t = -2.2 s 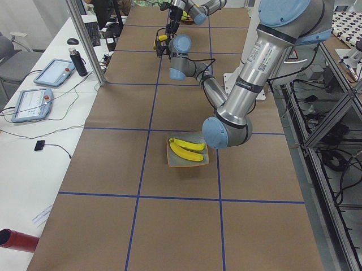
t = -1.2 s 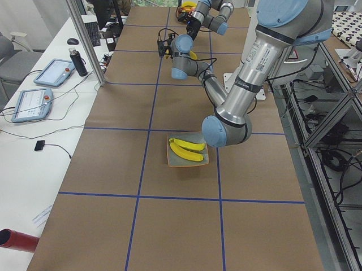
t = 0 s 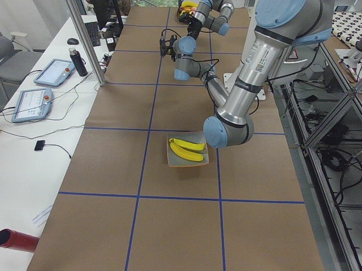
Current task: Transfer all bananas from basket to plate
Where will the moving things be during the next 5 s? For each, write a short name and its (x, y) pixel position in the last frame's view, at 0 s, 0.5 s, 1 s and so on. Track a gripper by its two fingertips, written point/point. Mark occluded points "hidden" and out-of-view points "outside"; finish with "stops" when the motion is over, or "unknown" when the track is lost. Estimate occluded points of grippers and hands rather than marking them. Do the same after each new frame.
yellow banana: hidden hidden hidden (186, 91) (188, 106) (189, 122) (190, 132) (190, 141) stops
robot's left gripper: (171, 53)/(171, 47) (171, 55)/(170, 49) (172, 66)/(171, 60) (174, 88)/(173, 81) (175, 105)/(174, 100) (178, 123)/(176, 118) (182, 132)/(181, 128) (177, 137)/(176, 130) (175, 128)/(176, 119) (180, 102)/(181, 91) (181, 96)/(182, 85)
robot's right gripper: (186, 50)/(182, 51) (183, 48)/(177, 49) (169, 41)/(166, 39) (164, 31)/(161, 26) (164, 27)/(161, 21) (164, 25)/(161, 19) (164, 25)/(161, 19) (164, 25)/(161, 19) (165, 22)/(162, 17) (169, 13)/(166, 7) (179, 5)/outside

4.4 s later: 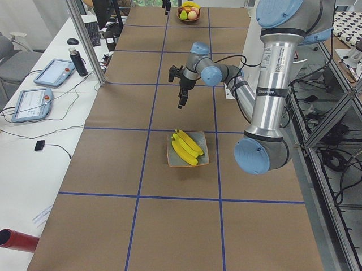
robot's left gripper: (179, 108)/(180, 98) (181, 96)/(182, 85) (181, 95)/(182, 83) (181, 94)/(181, 83) (181, 94)/(182, 83) (181, 95)/(181, 83) (180, 95)/(181, 83) (179, 94)/(180, 83) (179, 94)/(180, 83) (179, 87)/(180, 76) (182, 76)/(182, 65)
robot's right gripper: (167, 16)/(164, 10) (177, 6)/(173, 1) (185, 3)/outside (189, 4)/outside (191, 4)/outside (191, 5)/(191, 0) (191, 7)/(191, 3) (190, 7)/(190, 5) (185, 1)/outside outside outside

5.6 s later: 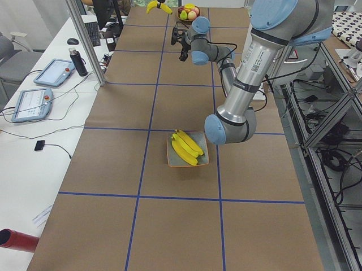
yellow banana: (159, 6) (163, 22) (167, 34) (172, 36) (177, 39) (178, 40) (179, 41) (178, 57) (175, 84) (177, 101) (183, 115)
robot's left gripper: (180, 59)/(182, 45) (183, 55)/(185, 40) (185, 49)/(187, 34) (188, 47)/(191, 33) (189, 46)/(192, 31) (190, 42)/(191, 34) (190, 43)/(191, 37) (188, 60)/(189, 54) (183, 90)/(185, 85) (183, 112)/(187, 108) (188, 130)/(193, 129)
robot's right gripper: (159, 9)/(160, 9) (159, 26)/(161, 26) (170, 39)/(172, 40) (176, 40)/(177, 42) (179, 40)/(180, 42) (181, 40)/(182, 43) (179, 35)/(180, 41) (169, 33)/(171, 36) (164, 32)/(165, 31) (163, 28)/(164, 25) (162, 27)/(163, 23)

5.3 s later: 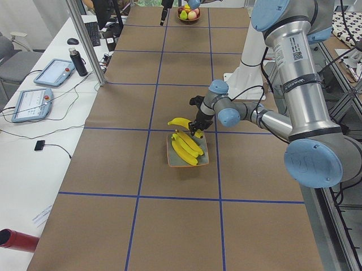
yellow banana: (186, 125) (191, 132) (195, 138) (195, 138) (195, 138) hidden hidden hidden hidden hidden (195, 138)
robot's left gripper: (192, 135)/(198, 134) (197, 140)/(202, 139) (192, 142)/(205, 140) (186, 138)/(199, 131) (173, 146)/(183, 133) (161, 174)/(171, 158) (167, 192)/(174, 174) (173, 187)/(177, 167) (174, 189)/(177, 168) (176, 191)/(178, 170) (182, 195)/(183, 174)
robot's right gripper: (162, 26)/(163, 23) (161, 26)/(162, 22) (161, 26)/(162, 22) (161, 25)/(162, 21) (167, 21)/(166, 17) (171, 13)/(169, 8) (180, 5)/(178, 1) (185, 3)/outside (186, 2)/outside stops

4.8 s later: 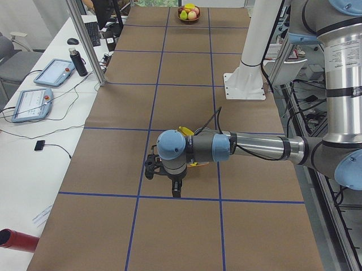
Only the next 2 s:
robot's left gripper: (178, 193)/(180, 172) (185, 199)/(186, 178) (187, 202)/(187, 181) (183, 195)/(184, 174) (179, 192)/(181, 171)
robot's right gripper: (186, 1)/outside (187, 1)/outside (187, 1)/outside (190, 2)/outside (194, 3)/outside

